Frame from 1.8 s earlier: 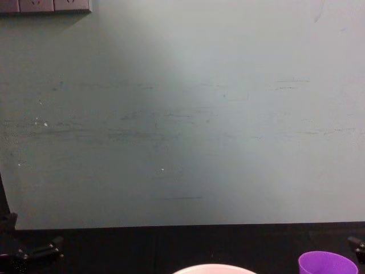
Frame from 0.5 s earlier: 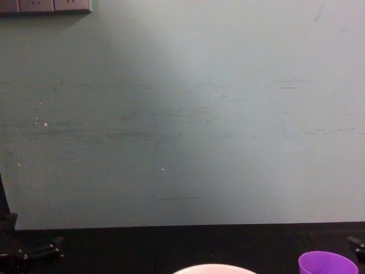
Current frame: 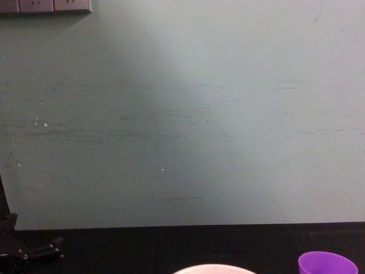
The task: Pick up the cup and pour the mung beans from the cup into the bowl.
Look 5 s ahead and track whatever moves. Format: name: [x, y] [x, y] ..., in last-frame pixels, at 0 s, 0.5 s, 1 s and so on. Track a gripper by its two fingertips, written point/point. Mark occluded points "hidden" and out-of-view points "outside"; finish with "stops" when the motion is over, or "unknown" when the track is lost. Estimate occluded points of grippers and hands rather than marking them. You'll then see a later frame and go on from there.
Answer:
purple cup: [328, 268] [328, 268] [326, 268] [325, 267] [323, 267] [318, 266] [319, 266] [321, 263] [328, 245] [333, 199] [339, 154]
right gripper: outside outside outside outside [294, 273]/[331, 256] [290, 273]/[327, 262] [290, 273]/[327, 263] [292, 269]/[329, 258] [300, 239]/[336, 228] [304, 189]/[339, 181] [309, 139]/[343, 135]

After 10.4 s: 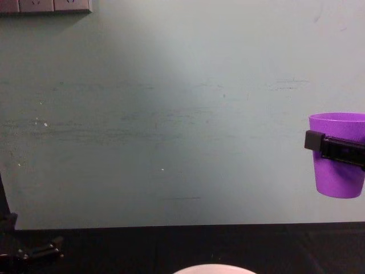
purple cup: [339, 155] [339, 155] [339, 155] [337, 150] [330, 152] [301, 182] [277, 209] [272, 222] [269, 232] stops
mung beans: hidden hidden hidden hidden hidden hidden [287, 219] [279, 231] [271, 243] [261, 256] [258, 262]
right gripper: [309, 140]/[343, 136] [309, 140]/[343, 136] [309, 140]/[343, 136] [307, 135]/[341, 131] [300, 142]/[332, 133] [275, 190]/[299, 159] [255, 232]/[270, 182] [257, 245]/[259, 192] [259, 253]/[249, 201] [263, 256]/[242, 210] [265, 255]/[238, 214]

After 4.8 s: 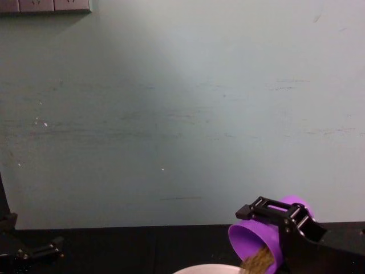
purple cup: [270, 235] [270, 231] [273, 225] [303, 201] [331, 202] [342, 240] [341, 259] [335, 265] [333, 267] stops
right gripper: [265, 257]/[239, 214] [266, 252]/[236, 214] [270, 246]/[240, 210] [285, 223]/[286, 174] [306, 216]/[330, 174] [315, 242]/[346, 222] [313, 262]/[347, 249] [305, 273]/[340, 259] [301, 273]/[338, 255] [307, 249]/[344, 229] [319, 212]/[355, 194]

